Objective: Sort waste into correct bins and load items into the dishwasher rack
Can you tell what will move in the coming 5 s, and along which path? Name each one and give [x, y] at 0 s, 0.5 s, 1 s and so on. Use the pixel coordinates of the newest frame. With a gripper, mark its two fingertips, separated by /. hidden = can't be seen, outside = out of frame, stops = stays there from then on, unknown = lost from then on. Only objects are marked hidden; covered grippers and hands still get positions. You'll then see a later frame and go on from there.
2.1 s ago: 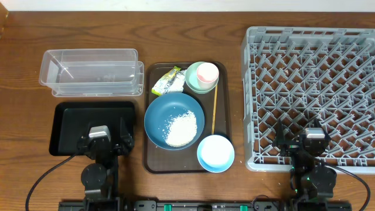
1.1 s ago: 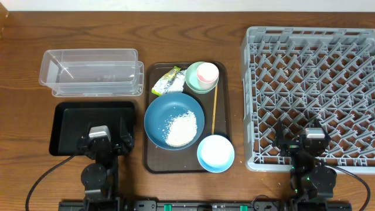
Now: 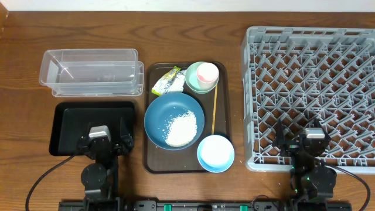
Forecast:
robot's left gripper: [91, 123]/[122, 118] [92, 123]/[122, 118] [127, 122]/[146, 122] [133, 126]/[152, 127] [130, 121]/[154, 115] [160, 106]/[192, 109] [181, 115]/[212, 121] [179, 122]/[208, 125] [183, 122]/[208, 120] [186, 123]/[208, 122] [189, 123]/[204, 122]

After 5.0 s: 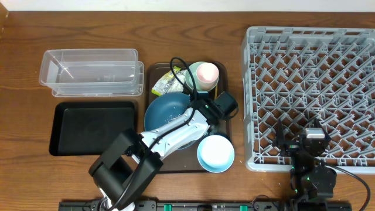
dark blue plate: [174, 121] [170, 122] [165, 127] [158, 124] [136, 118] [120, 115] [113, 110] [107, 106] [99, 109] [98, 113] [103, 117]
white rice: [181, 130] [178, 130] [173, 134] [170, 132] hidden [126, 127] [113, 126] [104, 127] [105, 132] stops
robot's left gripper: [189, 123]/[204, 122] [194, 122]/[199, 122] [193, 125]/[194, 125] [188, 119]/[189, 119] [161, 106]/[162, 105] [140, 97]/[141, 97] [124, 90]/[125, 90] [103, 90]/[104, 90] [89, 95]/[89, 94] [80, 99]/[80, 99] [85, 102]/[85, 102]

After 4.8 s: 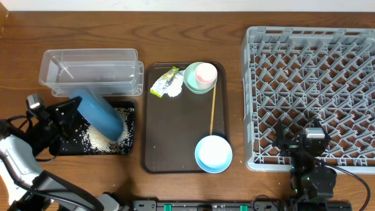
dark blue plate: [97, 114] [111, 120] [124, 124] [155, 127] [171, 126] [175, 126] [171, 126] stops
robot's left gripper: [81, 99]/[80, 99] [108, 113]/[108, 113] [138, 122]/[138, 122] [183, 126]/[184, 126] [200, 127]/[200, 127] [203, 126]/[204, 126] [196, 123]/[203, 125] [177, 104]/[199, 106] [154, 79]/[180, 80] [151, 67]/[175, 72] [153, 80]/[172, 85]

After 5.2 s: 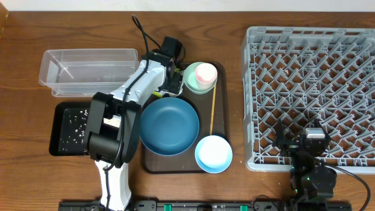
yellow-green foil wrapper: [164, 81] [163, 82] hidden hidden [116, 78] [114, 80] stops
robot's left gripper: [154, 81]/[173, 86] [163, 84]/[164, 84] [160, 64]/[161, 64] [117, 47]/[118, 47] [96, 59]/[107, 41] [129, 56]/[150, 47] [157, 73]/[177, 70] [158, 81]/[177, 80] [160, 78]/[179, 76] [161, 79]/[179, 77] [167, 81]/[185, 80]

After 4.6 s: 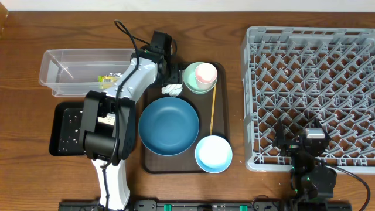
crumpled white napkin: [174, 84] [173, 85] [170, 78] [168, 70] hidden [116, 70] stops
robot's left gripper: [161, 79]/[180, 78] [168, 82]/[184, 82] [173, 78]/[174, 78] [156, 54]/[156, 54] [95, 56]/[111, 46] [77, 68]/[97, 52] [13, 102]/[27, 72] [2, 120]/[12, 89] stops
robot's right gripper: [279, 119]/[313, 120] [279, 119]/[313, 120] [279, 119]/[313, 120] [279, 119]/[313, 120] [279, 119]/[313, 120] [279, 119]/[313, 120] [279, 119]/[313, 120] [279, 119]/[313, 120] [277, 118]/[310, 118] [268, 136]/[258, 128] [278, 112]/[286, 120]

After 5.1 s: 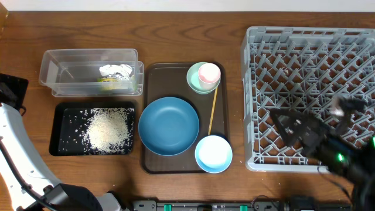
light blue bowl: [213, 154] [213, 154] [213, 154] [213, 154] [214, 156] [214, 140] [277, 54] [308, 21] [309, 19] [296, 31] [283, 43]
robot's right gripper: [271, 110]/[287, 119] [212, 143]/[243, 136] [193, 162]/[220, 153] [188, 171]/[203, 164] [200, 165]/[200, 165] [199, 153]/[199, 153] [268, 53]/[268, 53] [312, 19]/[312, 19] [298, 27]/[298, 27] [282, 39]/[282, 39] [279, 45]/[280, 46]

